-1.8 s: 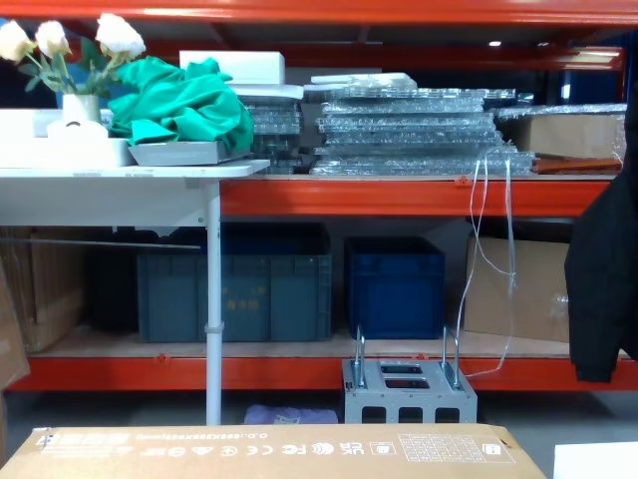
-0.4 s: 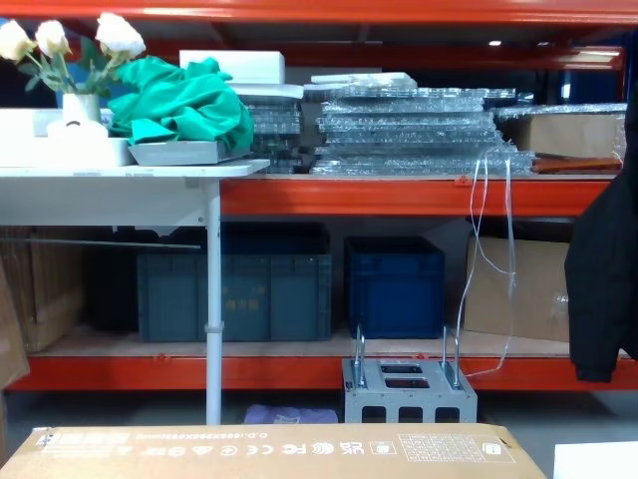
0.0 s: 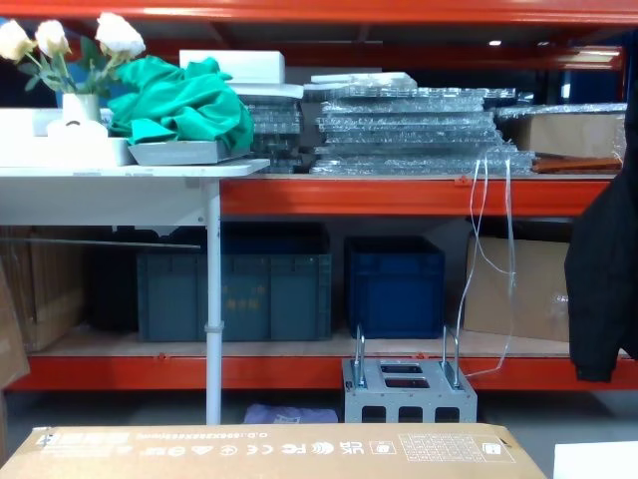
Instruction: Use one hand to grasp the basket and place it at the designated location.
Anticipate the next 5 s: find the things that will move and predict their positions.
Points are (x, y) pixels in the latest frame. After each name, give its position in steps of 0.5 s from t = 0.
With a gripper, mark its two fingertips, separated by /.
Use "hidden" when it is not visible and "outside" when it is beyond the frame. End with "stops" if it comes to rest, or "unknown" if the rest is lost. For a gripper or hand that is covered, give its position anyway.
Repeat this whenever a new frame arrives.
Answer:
black jacket: (608, 267) (605, 261) (585, 249) (591, 251) (579, 250) stops

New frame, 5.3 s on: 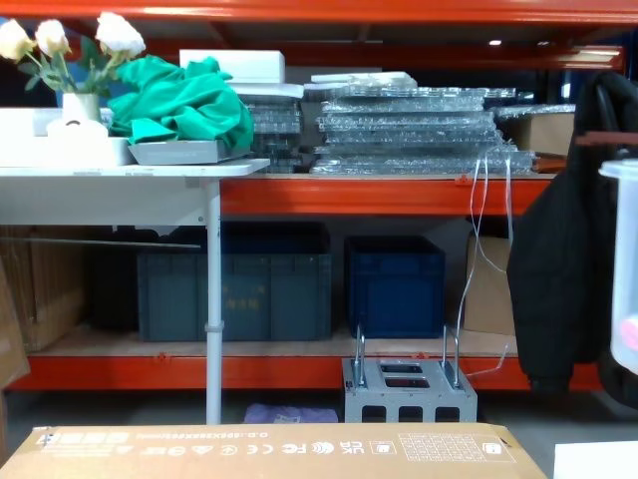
clear plastic basket with red handle: (628, 257) (593, 244) (558, 243) (495, 284) (431, 329) (384, 369) (366, 409) (369, 437) (369, 457) (373, 473) (401, 473)
black robot gripper: outside outside outside (602, 151)/(615, 162) (524, 220)/(545, 244) (488, 313)/(518, 349) (447, 407)/(470, 440) (426, 465)/(447, 477) (424, 473)/(447, 477) (426, 477)/(451, 477) (448, 456)/(483, 476)

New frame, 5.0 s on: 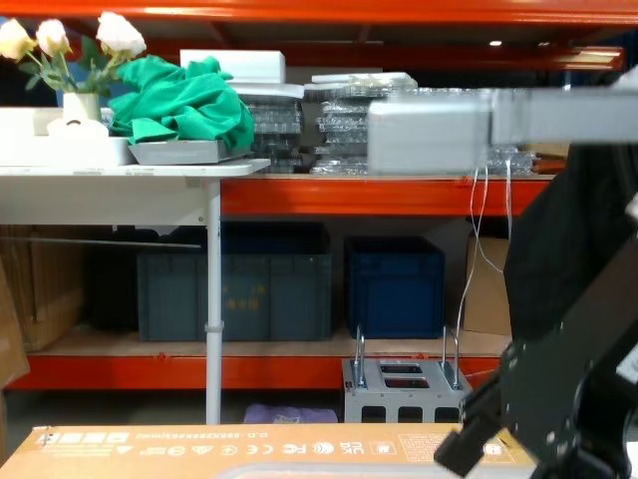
clear plastic basket with red handle: (399, 473) (419, 473) (419, 473) (419, 473) (409, 473) (391, 473) (369, 473) (370, 471) (374, 464) (379, 457) (396, 423)
black robot gripper: (448, 466)/(483, 477) (455, 336)/(481, 420) (460, 258)/(492, 318) (452, 263)/(487, 329) (445, 361)/(488, 412) (440, 459)/(487, 477) (430, 477)/(466, 477) (435, 477)/(460, 477) (441, 477)/(464, 477) (446, 477)/(468, 477) (459, 416)/(470, 451)

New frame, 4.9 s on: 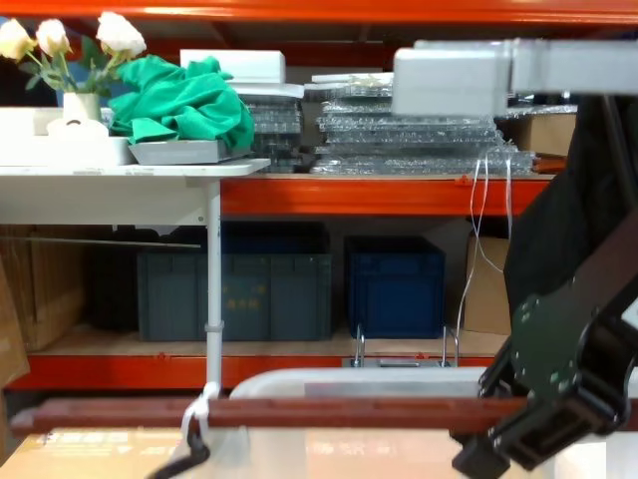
clear plastic basket with red handle: (389, 431) (416, 401) (469, 338) (529, 265) (585, 263) (617, 263) hidden hidden hidden hidden hidden
black robot gripper: (456, 439)/(467, 476) (470, 353)/(479, 383) outside outside outside outside outside outside outside outside outside

